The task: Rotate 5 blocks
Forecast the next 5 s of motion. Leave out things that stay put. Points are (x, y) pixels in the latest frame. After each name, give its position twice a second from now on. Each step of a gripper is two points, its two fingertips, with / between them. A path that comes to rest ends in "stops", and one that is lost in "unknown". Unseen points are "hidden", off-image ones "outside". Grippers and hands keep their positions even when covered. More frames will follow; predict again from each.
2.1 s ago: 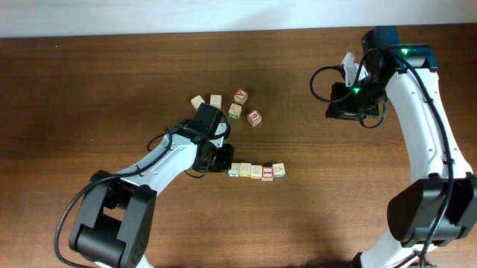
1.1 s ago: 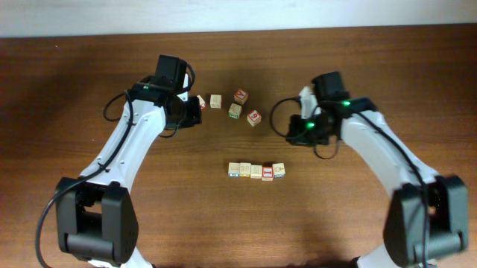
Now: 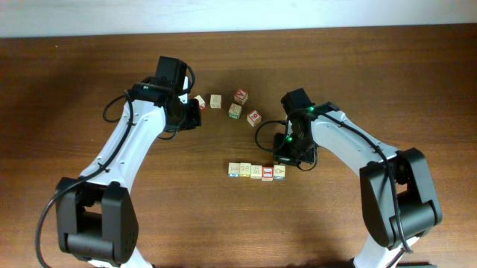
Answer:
wooden block with blue side: (234, 170) (234, 170) (234, 170) (234, 170) (234, 170) (234, 170) (234, 170) (234, 170) (231, 170) (221, 171) (221, 171)
wooden block with yellow side: (245, 170) (245, 170) (245, 170) (245, 170) (245, 170) (245, 170) (245, 170) (245, 170) (242, 170) (233, 170) (233, 170)
plain engraved wooden block: (256, 172) (256, 172) (256, 172) (256, 172) (256, 172) (256, 172) (256, 172) (256, 172) (253, 171) (244, 172) (244, 172)
red letter I block: (268, 173) (268, 173) (268, 173) (268, 173) hidden hidden hidden (268, 173) (264, 172) (255, 172) (255, 172)
picture block with blue side: (279, 172) (279, 173) (279, 173) hidden hidden hidden hidden (279, 173) (275, 173) (267, 171) (266, 171)
robot's left gripper: (188, 122)/(193, 121) (188, 122)/(193, 121) (188, 122)/(193, 121) (187, 121)/(193, 121) (186, 122)/(195, 120) (185, 122)/(195, 120) (185, 122)/(195, 120) (185, 122)/(196, 120) (184, 122)/(196, 120) (184, 122)/(196, 120) (188, 133)/(188, 133)
robot's right gripper: (280, 163)/(280, 163) (276, 163)/(276, 163) (286, 158)/(286, 158) (271, 180)/(271, 180) (268, 184)/(268, 184) (267, 181)/(267, 181) (275, 173)/(275, 173) (290, 171)/(290, 171) (284, 169)/(284, 169) (273, 166)/(273, 166) (277, 157)/(277, 157)

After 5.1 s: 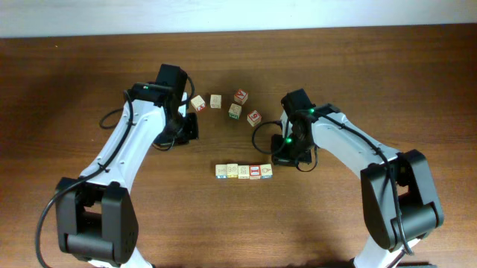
robot's left gripper: (187, 141)/(187, 141) (196, 148)/(196, 148) (198, 142)/(198, 142) (198, 150)/(198, 150) (204, 161)/(204, 161) (208, 166)/(208, 166) (210, 168)/(210, 168) (209, 171)/(209, 171) (212, 171)/(212, 171) stops

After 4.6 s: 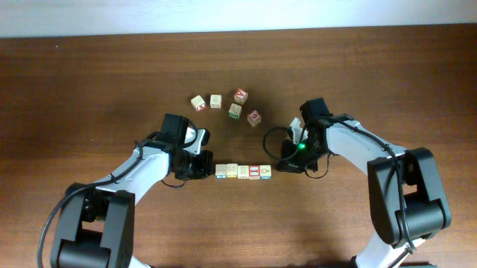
wooden block with blue side: (221, 171) (221, 171) (222, 171) (222, 171) (221, 171) (219, 170) (215, 169) (213, 169) (212, 168) stops
wooden block with yellow side: (232, 170) (232, 170) (233, 170) (233, 170) (232, 170) (230, 170) (225, 167) (223, 166) (221, 166) (218, 165) (215, 165)
plain engraved wooden block: (243, 172) (244, 172) (244, 172) (244, 172) (243, 172) (241, 171) (236, 168) (232, 166) (230, 165) (227, 165) (222, 163)
red letter I block: (254, 172) (255, 172) (255, 172) (255, 172) (254, 172) (252, 172) (246, 167) (242, 164) (240, 163) (236, 162) (229, 160)
picture block with blue side: (265, 172) (266, 172) (267, 172) (266, 172) (266, 171) (264, 172) (258, 166) (253, 162) (251, 161) (246, 160) (239, 156)
robot's left gripper: (213, 170)/(213, 170) (215, 171)/(215, 171) (215, 171)/(215, 171) (214, 170)/(214, 170) (214, 170)/(214, 170) (213, 170)/(213, 170) (210, 169)/(210, 169) (208, 169)/(208, 169) (207, 170)/(207, 170) stops
robot's right gripper: (278, 169)/(278, 169) (278, 170)/(279, 170) (274, 174)/(274, 174) (273, 175)/(274, 175) (273, 175)/(273, 175) (272, 173)/(272, 173) (265, 168)/(265, 168) (262, 166)/(262, 166) (258, 162)/(258, 162) (254, 162)/(254, 162) (247, 157)/(247, 157)

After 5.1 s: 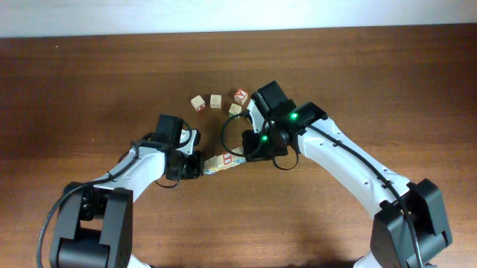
plain engraved wooden block: (221, 162) (218, 162) (216, 162) (214, 162) stops
red letter I block: (228, 160) (222, 159) (218, 157) (216, 156) (213, 157) stops
picture block with blue side: (238, 156) (227, 155) (220, 152) (218, 151) (215, 150) (211, 153) (209, 152) (209, 152) (209, 152) (209, 152) hidden
robot's left gripper: (203, 170)/(203, 170) (203, 170)/(203, 170) (204, 171)/(204, 171) (207, 173)/(207, 173) (196, 172)/(196, 172) (182, 167)/(182, 167) (169, 165)/(188, 158) (145, 155)/(176, 144) (87, 130)/(116, 110) (46, 150)/(71, 123) (51, 147)/(77, 121)
robot's right gripper: (244, 156)/(245, 156) (227, 157)/(227, 157) (224, 155)/(224, 155) (222, 150)/(222, 150) (219, 151)/(219, 151) (215, 154)/(215, 154) (211, 153)/(214, 152) (210, 153)/(214, 152) (210, 153)/(214, 152) (211, 153)/(214, 152) (206, 153)/(215, 151)

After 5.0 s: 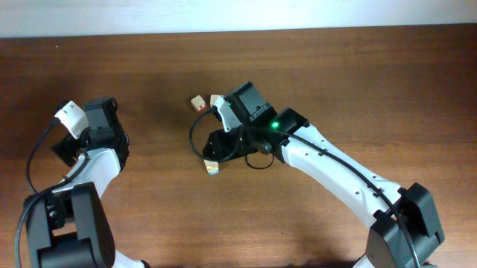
robot's right gripper: (206, 153)/(215, 151) (201, 157)/(213, 152) (198, 157)/(213, 150) (197, 157)/(214, 149) (196, 156)/(214, 148) (192, 162)/(211, 151) (197, 150)/(221, 137) (297, 146)/(344, 121) (354, 107)/(418, 85) (355, 117)/(409, 97) (332, 162)/(374, 150)

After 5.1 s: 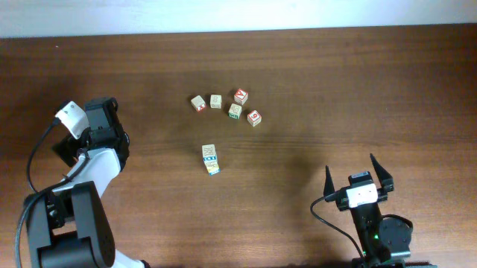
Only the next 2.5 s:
robot's left gripper: (51, 147)/(78, 121) (51, 147)/(78, 121) (36, 154)/(66, 125) (66, 208)/(98, 178) (87, 181)/(129, 169) (86, 180)/(129, 168)

